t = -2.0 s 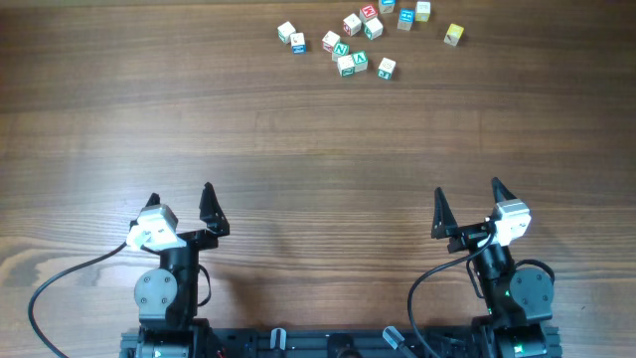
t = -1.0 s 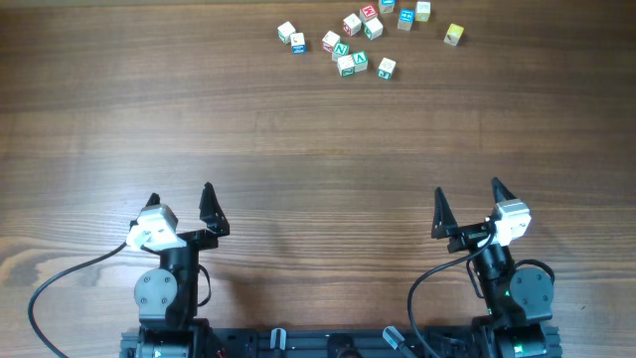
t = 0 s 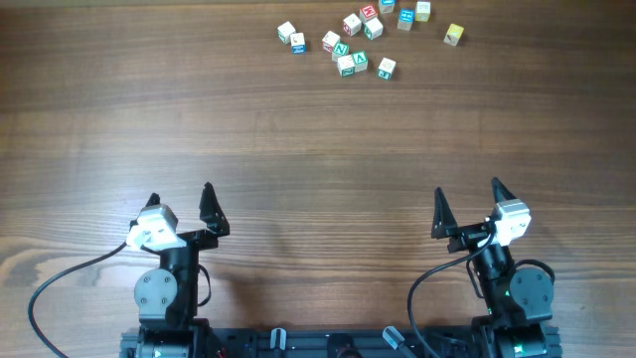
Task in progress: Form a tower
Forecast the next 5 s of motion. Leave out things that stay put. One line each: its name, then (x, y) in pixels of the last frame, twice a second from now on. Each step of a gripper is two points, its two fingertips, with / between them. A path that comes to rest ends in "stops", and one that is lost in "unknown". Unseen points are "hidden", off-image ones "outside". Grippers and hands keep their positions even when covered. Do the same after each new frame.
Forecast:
robot's left gripper: (157, 196)/(207, 186) (157, 196)/(207, 186) (157, 196)/(207, 186) (154, 192)/(204, 182) (170, 175)/(225, 185) (182, 121)/(237, 135) (240, 30)/(290, 35) (296, 22)/(343, 35) (306, 13)/(349, 15) (336, 47)/(373, 44) (330, 52)/(365, 47)

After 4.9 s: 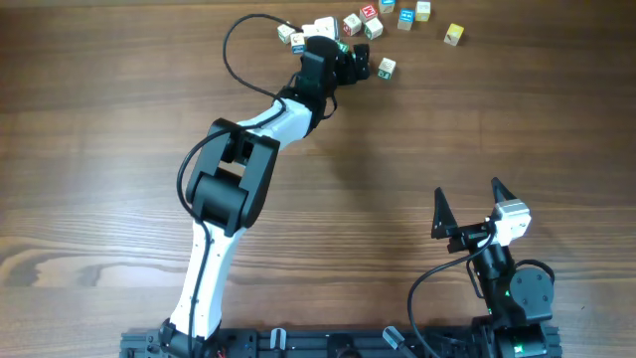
robot's left gripper: (330, 52)/(367, 47) (327, 55)/(359, 50) (321, 52)/(353, 49) (326, 50)/(351, 48) (330, 50)/(346, 49) (330, 43)/(345, 42) (326, 32)/(352, 30) (327, 42)/(352, 41) (328, 49)/(351, 48) (333, 45)/(347, 44) (332, 29)/(345, 28)

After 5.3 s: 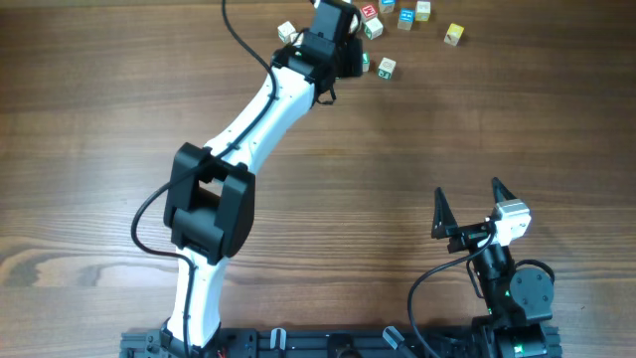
robot's left gripper: (341, 54)/(353, 54) (333, 110)/(344, 109) (345, 130)/(355, 129) (343, 131)/(355, 131) (335, 130)/(349, 130) (328, 135)/(345, 135) (329, 135)/(344, 135) (324, 133)/(341, 133) (326, 133)/(339, 133) (325, 132)/(341, 133) (321, 128)/(349, 130)

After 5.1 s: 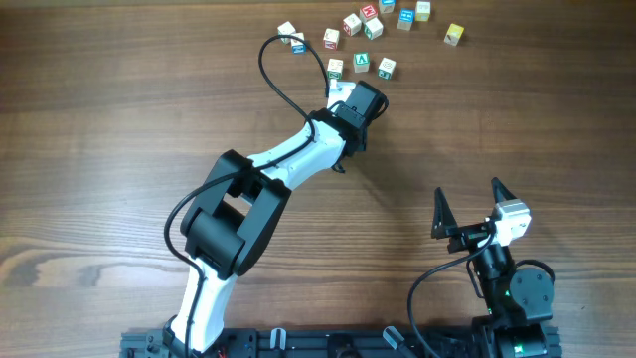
robot's left gripper: (319, 128)/(351, 130) (250, 101)/(306, 94) (141, 202)/(206, 179) (117, 258)/(184, 236) (131, 263)/(195, 241) (134, 257)/(197, 235) stops
robot's right gripper: (439, 189)/(491, 178) (439, 189)/(491, 178) (439, 189)/(491, 178) (444, 185)/(482, 183) (457, 179)/(469, 189) (435, 180)/(466, 182) (423, 121)/(466, 130) (388, 88)/(429, 92) (356, 53)/(394, 51) (338, 46)/(368, 42) (342, 56)/(367, 56)

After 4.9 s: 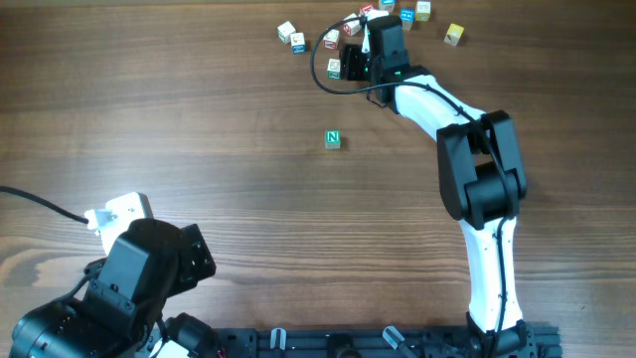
robot's right gripper: (342, 55)/(367, 55) (353, 56)/(371, 55) (356, 59)/(367, 59) (328, 64)/(341, 62) (326, 121)/(338, 120) (297, 133)/(309, 131) (289, 140)/(301, 139) (281, 138)/(316, 138) (280, 124)/(326, 123) (318, 123)/(351, 126) (326, 139)/(343, 140)

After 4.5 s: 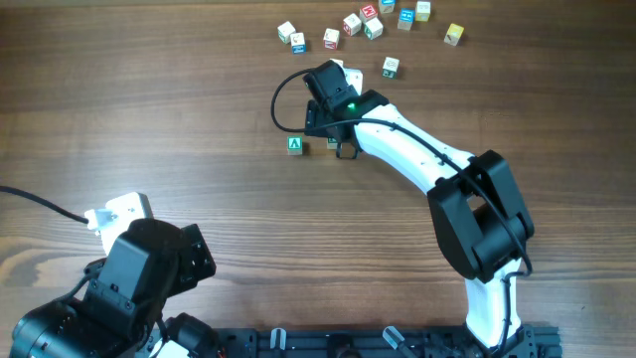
robot's right gripper: (317, 121)/(353, 124) (326, 139)/(344, 140) (330, 134)/(338, 134) (297, 135)/(306, 134) (294, 137)/(304, 137) (293, 138)/(303, 137) (289, 139)/(301, 138) (285, 139)/(305, 138) (271, 144)/(314, 135) (278, 150)/(308, 143) (285, 144)/(303, 142)

